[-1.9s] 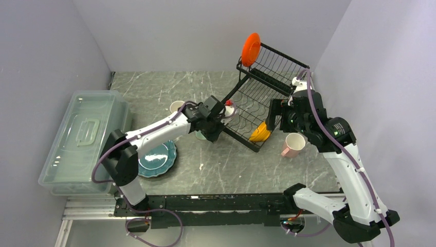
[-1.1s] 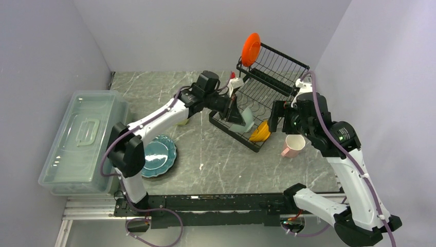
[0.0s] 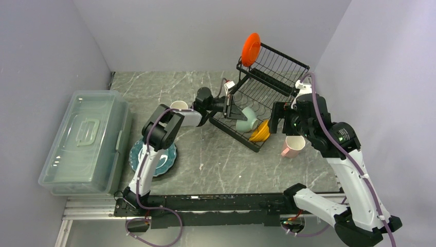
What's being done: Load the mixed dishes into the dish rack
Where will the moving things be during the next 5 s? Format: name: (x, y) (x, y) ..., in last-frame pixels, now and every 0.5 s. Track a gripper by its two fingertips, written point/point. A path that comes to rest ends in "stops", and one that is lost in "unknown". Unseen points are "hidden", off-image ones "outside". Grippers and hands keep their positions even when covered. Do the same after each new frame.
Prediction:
robot's left gripper: (247, 119)/(247, 119) (250, 121)/(250, 121) (250, 122)/(250, 122) (247, 122)/(247, 122) (245, 127)/(246, 127) (244, 128)/(246, 129) (244, 125)/(247, 127) (242, 122)/(246, 125) (231, 114)/(236, 119) (205, 112)/(212, 119) (182, 109)/(193, 117)
robot's right gripper: (270, 123)/(293, 124) (269, 125)/(292, 126) (270, 125)/(293, 125) (270, 125)/(293, 125) (270, 126)/(293, 126) (270, 126)/(294, 127) (271, 126)/(294, 127) (271, 126)/(294, 127) (271, 126)/(294, 126) (267, 125)/(290, 125) (254, 128)/(274, 126)

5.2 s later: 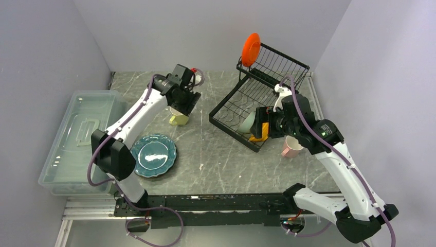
pale yellow mug: (179, 113) (179, 113) (179, 113) (180, 114) (181, 110) (188, 113) (195, 117) (197, 115) (198, 118) (197, 122) (196, 124)
robot's left gripper: (177, 107)/(188, 114) (179, 112)/(188, 117) (182, 116)/(187, 118) (185, 117)/(185, 117) (188, 108)/(188, 108) (191, 112)/(191, 113) (193, 117)/(193, 118) (191, 116)/(191, 116) (191, 121)/(191, 121) (188, 125)/(188, 125) (188, 128)/(188, 128)
robot's right gripper: (251, 130)/(272, 128) (252, 130)/(273, 128) (253, 130)/(274, 128) (253, 131)/(274, 129) (251, 132)/(270, 129) (241, 134)/(257, 130) (235, 135)/(246, 131) (230, 129)/(235, 124) (222, 125)/(222, 119) (214, 123)/(212, 115) (207, 123)/(206, 115)

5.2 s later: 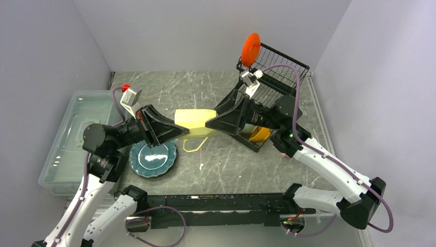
pale yellow mug: (196, 125) (197, 124) (198, 124) (198, 127) (208, 125) (231, 119) (256, 114) (268, 119) (272, 123) (274, 126) (274, 127)
robot's left gripper: (188, 128)/(188, 128) (188, 128)/(188, 128) (189, 127)/(189, 127) (190, 122)/(189, 129) (183, 118)/(189, 128) (182, 122)/(192, 131) (202, 141)/(215, 147) (214, 145)/(232, 150) (212, 133)/(231, 132) (216, 133)/(231, 129) (220, 131)/(231, 127)
robot's right gripper: (205, 123)/(204, 116) (202, 124)/(202, 117) (200, 125)/(200, 118) (199, 128)/(202, 122) (208, 128)/(214, 120) (230, 114)/(246, 107) (252, 115)/(272, 110) (265, 120)/(286, 116) (268, 126)/(289, 121) (269, 128)/(290, 123) (269, 129)/(290, 124)

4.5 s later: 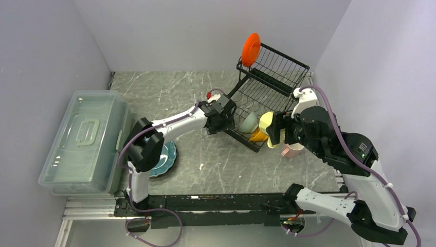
pale green bowl: (248, 123) (248, 123) (248, 123) (241, 124) (226, 125) (214, 124) (209, 118) stops
pale yellow mug: (274, 126) (274, 127) (274, 128) (273, 128) (274, 129) (280, 129) (282, 131) (282, 132) (281, 133) stops
black wire dish rack: (260, 98) (260, 98) (260, 98) (256, 99) (248, 102) (240, 103) (238, 100) stops
red-orange plate: (251, 50) (251, 50) (251, 50) (251, 51) (246, 54) (241, 55) (243, 53) stops
yellow-orange bowl: (260, 132) (260, 132) (260, 132) (253, 134) (235, 137) (220, 137) (214, 132) (212, 128) stops
robot's left gripper: (216, 132)/(231, 129) (220, 131)/(230, 128) (225, 128)/(227, 127) (220, 126)/(220, 126) (201, 124)/(202, 124) (191, 121)/(191, 121) (188, 111)/(188, 111) (183, 111)/(190, 111) (183, 114)/(191, 113) (189, 122)/(197, 121) (189, 128)/(195, 127)
robot's right gripper: (269, 128)/(289, 123) (269, 129)/(290, 124) (269, 130)/(290, 126) (268, 131)/(288, 126) (268, 131)/(288, 126) (276, 130)/(297, 127) (277, 132)/(298, 129) (277, 133)/(299, 130) (275, 134)/(297, 131) stops

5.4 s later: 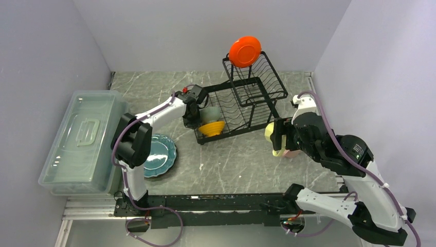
pale green bowl: (208, 115) (204, 114) (200, 112) (199, 109) stops
pale yellow mug: (278, 134) (280, 133) (287, 126) (295, 117) (296, 108) (295, 101) (290, 97) (285, 94) (261, 109) (234, 127) (206, 146)
black wire dish rack: (238, 99) (233, 100) (230, 99) stops
yellow-orange bowl: (212, 128) (205, 127) (200, 125) (198, 123) stops
robot's left gripper: (193, 128)/(193, 128) (189, 126)/(189, 126) (180, 121)/(180, 121) (181, 118)/(181, 118) (173, 116)/(183, 117) (171, 111)/(182, 112) (181, 116)/(194, 120) (191, 114)/(200, 121) (190, 114)/(200, 122) (197, 121)/(202, 134) (206, 136)/(203, 153)
robot's right gripper: (273, 136)/(294, 133) (274, 134)/(295, 131) (279, 123)/(301, 123) (288, 110)/(308, 115) (288, 103)/(305, 111) (291, 94)/(306, 102) (295, 90)/(311, 99) (286, 88)/(303, 95) (243, 107)/(257, 105) (213, 143)/(222, 134) (205, 147)/(209, 136)

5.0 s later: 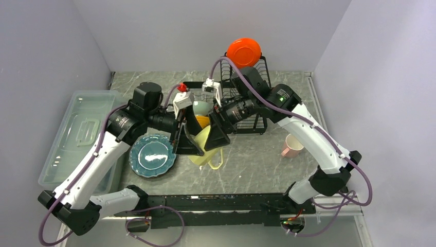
pale yellow mug: (206, 146) (202, 143) (203, 143) (204, 142) (202, 137) (199, 131) (198, 131) (198, 132) stops
robot's left gripper: (206, 136)/(203, 153) (206, 140)/(203, 157) (206, 142)/(204, 156) (207, 142)/(206, 155) (203, 132)/(204, 146) (201, 127)/(204, 141) (202, 128)/(204, 141) (202, 129)/(205, 143) (202, 133)/(205, 145) (202, 133)/(205, 146) (202, 128)/(207, 142)
robot's right gripper: (205, 147)/(209, 136) (200, 145)/(204, 133) (201, 145)/(205, 134) (212, 142)/(220, 127) (218, 142)/(225, 131) (210, 136)/(214, 130) (210, 132)/(211, 131) (208, 134)/(210, 131) (208, 135)/(208, 134) (208, 135)/(209, 134) (212, 135)/(213, 134)

